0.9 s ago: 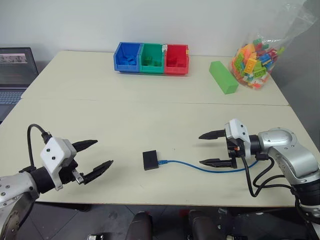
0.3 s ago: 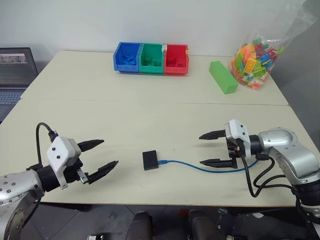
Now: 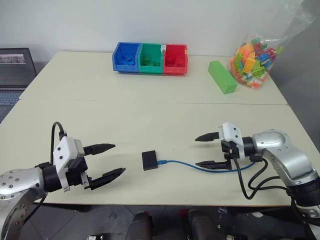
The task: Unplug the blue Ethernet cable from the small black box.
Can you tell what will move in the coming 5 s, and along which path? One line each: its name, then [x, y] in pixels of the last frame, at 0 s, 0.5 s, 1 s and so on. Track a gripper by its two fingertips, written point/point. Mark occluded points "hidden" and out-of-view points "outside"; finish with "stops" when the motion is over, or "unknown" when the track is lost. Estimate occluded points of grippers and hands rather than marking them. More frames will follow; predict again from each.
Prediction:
small black box: [150, 160] [150, 160] [150, 160] [159, 146] [153, 121] [149, 121] [147, 122] [146, 124] [147, 126] [150, 130] [152, 131]
blue Ethernet cable: [222, 169] [222, 169] [222, 169] [227, 168] [222, 149] [219, 148] [217, 148] [217, 148] [218, 149] [220, 151] [221, 152]
left gripper: [115, 145]/[126, 169] [121, 161]/[125, 189] [118, 166]/[122, 193] [117, 143]/[126, 160] [134, 127]/[142, 135] [140, 126]/[146, 133] [146, 126]/[151, 132] [151, 128]/[154, 132] [153, 130]/[155, 133] [155, 134]/[157, 137] [157, 134]/[158, 140]
right gripper: [195, 140]/[195, 164] [165, 150]/[163, 173] [161, 157]/[161, 166] [169, 148]/[169, 151] [165, 122]/[166, 127] [162, 122]/[163, 127] [160, 122]/[161, 128] [159, 124]/[160, 129] [160, 127]/[161, 134] [171, 124]/[170, 140] [167, 132]/[163, 145]

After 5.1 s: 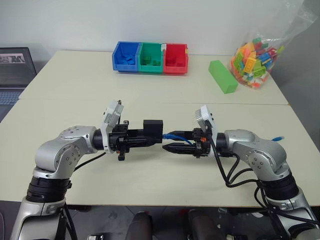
small black box: [153, 131] [153, 131] [152, 131] [152, 132] [149, 131] [146, 130] [143, 132] [136, 128] [114, 108] [107, 119] [106, 121]
blue Ethernet cable: [222, 152] [222, 152] [222, 152] [222, 153] [222, 158] [222, 161] [226, 152] [237, 148] stops
left gripper: [157, 134]/[158, 140] [157, 134]/[158, 140] [157, 136]/[158, 140] [156, 135]/[158, 141] [154, 135]/[155, 140] [150, 133]/[151, 139] [147, 135]/[149, 140] [140, 130]/[142, 135] [116, 107]/[121, 112] [106, 117]/[115, 121] [95, 125]/[115, 130]
right gripper: [166, 134]/[162, 146] [163, 131]/[160, 142] [164, 131]/[162, 140] [164, 132]/[162, 140] [169, 134]/[168, 140] [174, 136]/[174, 140] [186, 111]/[185, 114] [195, 107]/[192, 112] [178, 101]/[169, 115] [164, 112]/[155, 128] [168, 117]/[160, 133]

